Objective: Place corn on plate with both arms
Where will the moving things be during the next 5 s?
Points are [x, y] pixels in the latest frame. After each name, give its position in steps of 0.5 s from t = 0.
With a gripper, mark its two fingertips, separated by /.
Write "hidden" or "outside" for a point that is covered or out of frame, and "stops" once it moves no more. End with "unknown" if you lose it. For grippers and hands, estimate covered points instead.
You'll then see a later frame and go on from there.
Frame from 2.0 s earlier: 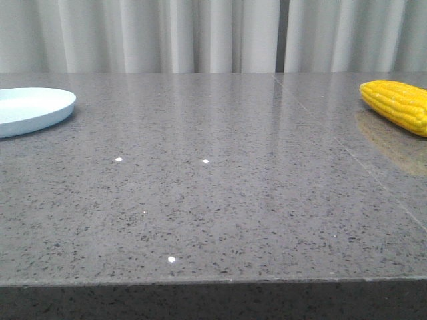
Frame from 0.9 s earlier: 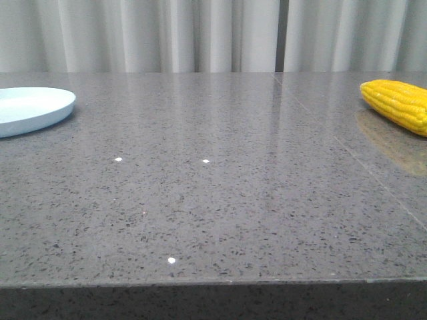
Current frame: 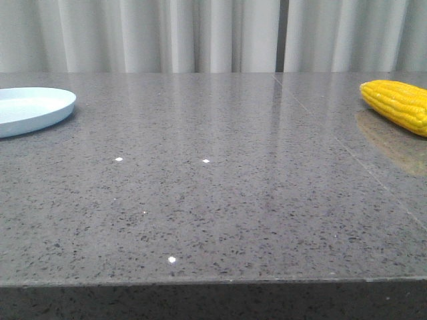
light blue plate: [32, 111] [32, 111] [32, 111] [32, 111] [32, 111] [33, 112] [60, 99] [118, 96] [160, 110] [187, 120] [187, 121]
robot's left gripper: outside outside outside outside outside outside outside [88, 63]/[88, 63] [122, 95]/[123, 95] [118, 111]/[132, 105] [86, 20]/[114, 10]

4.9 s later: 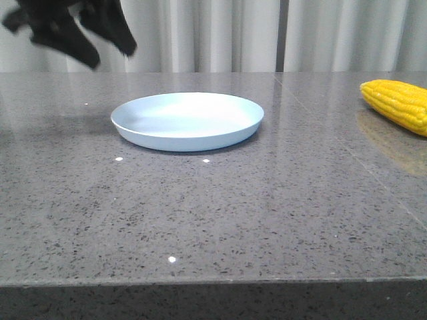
yellow corn cob: [399, 106] [399, 106] [399, 106] [399, 106] [400, 106] [400, 91] [369, 46] [266, 56] [203, 87] [197, 105] [195, 106]
robot's left gripper: [98, 54]/[125, 45] outside outside stops
robot's right gripper: outside outside outside outside [394, 72]/outside [390, 112]/[421, 113] [344, 30]/[375, 32] [198, 10]/[234, 19] [178, 85]/[208, 92] [177, 94]/[212, 101] [182, 47]/[220, 55]

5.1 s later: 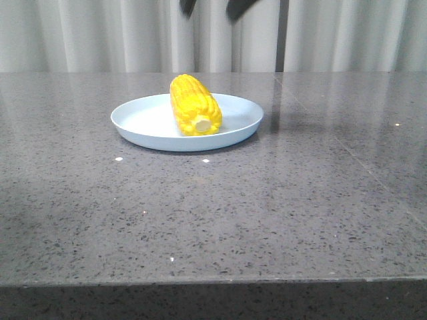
robot's right gripper: [193, 4]/[231, 13] outside outside outside outside outside outside outside outside outside outside

